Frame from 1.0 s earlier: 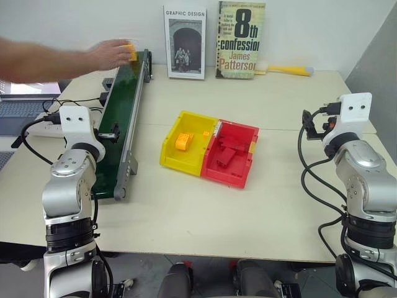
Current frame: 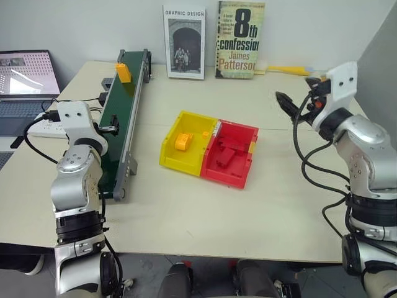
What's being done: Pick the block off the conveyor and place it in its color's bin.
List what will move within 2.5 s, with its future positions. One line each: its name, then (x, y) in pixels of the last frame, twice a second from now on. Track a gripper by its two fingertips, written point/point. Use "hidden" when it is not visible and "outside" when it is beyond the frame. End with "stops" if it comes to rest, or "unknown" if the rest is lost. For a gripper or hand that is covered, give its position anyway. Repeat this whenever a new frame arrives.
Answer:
yellow-orange toy block: (123, 73) (120, 85) (115, 101) (111, 120) (109, 127) (182, 113)
left gripper: (83, 117)/(114, 115) (88, 117)/(118, 117) (94, 118)/(123, 117) (96, 117)/(124, 115) (102, 121)/(118, 120) (190, 106)/(201, 112)
right gripper: (276, 92)/(305, 79) (229, 129)/(242, 102) (225, 130)/(238, 102) (227, 129)/(241, 102) (228, 129)/(242, 102) (243, 148)/(256, 115)

